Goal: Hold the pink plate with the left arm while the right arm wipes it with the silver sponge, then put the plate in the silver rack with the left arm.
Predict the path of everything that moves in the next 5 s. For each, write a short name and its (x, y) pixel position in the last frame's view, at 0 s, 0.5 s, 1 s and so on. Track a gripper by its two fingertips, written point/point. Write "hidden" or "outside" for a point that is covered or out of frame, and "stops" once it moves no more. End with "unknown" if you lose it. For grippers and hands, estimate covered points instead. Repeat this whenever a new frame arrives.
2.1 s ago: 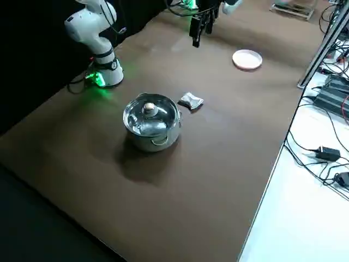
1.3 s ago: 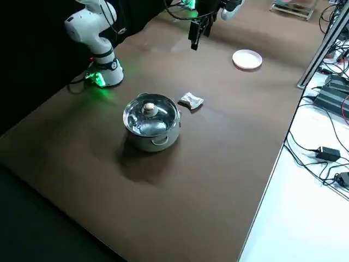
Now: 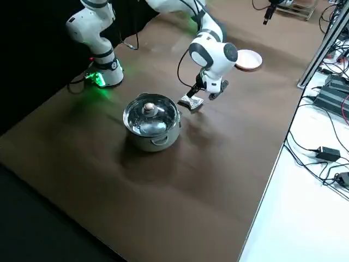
silver sponge: (191, 101) (191, 101) (190, 101) (188, 97) (196, 88) (207, 79) (217, 70) (228, 62) (237, 59) (242, 62) (242, 61)
robot's left gripper: (262, 24)/(266, 19) (258, 40)/(260, 37) (252, 50)/(254, 48) (250, 53)/(252, 52) (249, 53)/(250, 52) stops
robot's right gripper: (188, 98)/(197, 88) (185, 102)/(191, 96) (186, 102)/(189, 99) (186, 100)/(186, 99) (192, 93)/(192, 93) (202, 78)/(202, 78) (204, 74)/(204, 73) (218, 58)/(218, 57) (232, 59)/(232, 59) (238, 61)/(238, 61) (237, 61)/(237, 61)

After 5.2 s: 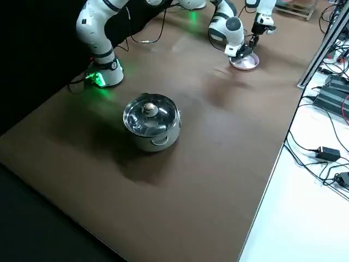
silver sponge: (242, 60) (245, 61) (247, 63) (245, 62) (244, 61) (243, 60) (243, 60) (243, 60) (241, 58) (237, 54) (234, 51)
robot's right gripper: (236, 58)/(236, 58) (246, 64)/(246, 63) (243, 65)/(244, 64) (242, 59)/(242, 59) (243, 63)/(244, 63) (239, 61)/(239, 61) (244, 62)/(244, 62) (243, 65)/(243, 65) (233, 59)/(233, 59) (233, 63)/(233, 63) (233, 52)/(233, 51)

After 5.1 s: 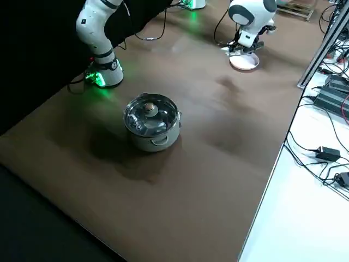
pink plate: (244, 60) (257, 48) hidden hidden hidden hidden hidden hidden hidden hidden hidden
silver sponge: (233, 50) (207, 75) (195, 89) (188, 97) (186, 100) stops
robot's left gripper: (248, 54)/(248, 54) (257, 47)/(257, 47) (273, 16)/(273, 16) outside outside outside outside outside outside outside outside
robot's right gripper: (228, 52)/(229, 52) (207, 72)/(207, 72) (188, 93)/(188, 93) (185, 100)/(187, 98) (185, 91)/(193, 80) (195, 64)/(206, 49) (191, 41)/(202, 28) (197, 34)/(208, 21) (189, 40)/(201, 26) stops

